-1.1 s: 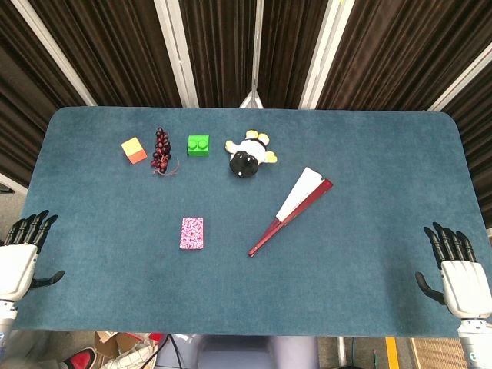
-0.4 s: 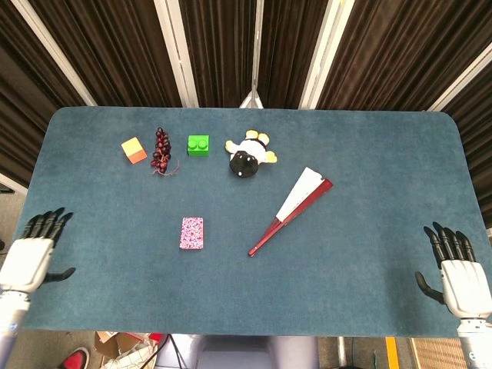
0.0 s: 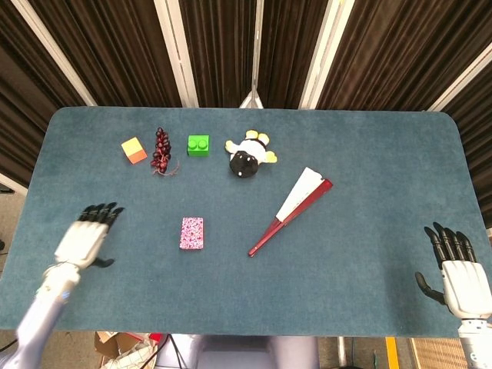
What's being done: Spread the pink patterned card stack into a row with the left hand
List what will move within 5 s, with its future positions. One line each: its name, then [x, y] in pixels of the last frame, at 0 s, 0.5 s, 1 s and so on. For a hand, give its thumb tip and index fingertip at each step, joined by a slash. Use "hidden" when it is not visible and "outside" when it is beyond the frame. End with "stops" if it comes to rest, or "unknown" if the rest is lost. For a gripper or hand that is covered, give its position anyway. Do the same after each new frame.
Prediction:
pink patterned card pile: [191, 233] [191, 233] [191, 233] [192, 233] [193, 231] [176, 230] [155, 240] [156, 241] [156, 242] [160, 241] [148, 241]
pink patterned card pile: [191, 234] [191, 234] [191, 234] [192, 233] [193, 231] [176, 230] [155, 241] [156, 242] [157, 243] [160, 242] [161, 242]
left robot hand: [114, 261]/[123, 208] [164, 256]/[178, 208] [183, 254]/[196, 208] [186, 254]/[198, 212] [186, 249]/[197, 212] [168, 249]/[180, 211] [149, 259]/[160, 221] [150, 261]/[161, 222] [147, 262]/[159, 222] [151, 260]/[162, 221] [140, 260]/[149, 222]

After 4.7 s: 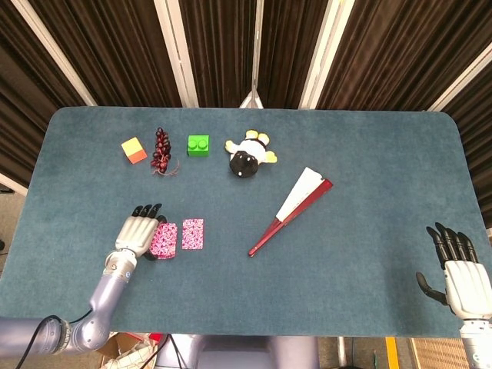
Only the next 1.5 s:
pink patterned card pile: [163, 240] [138, 242] [126, 244] [125, 244]
left robot hand: [154, 258]/[165, 220] [130, 262]/[139, 223] [117, 266]/[126, 224] [111, 268]/[119, 220]

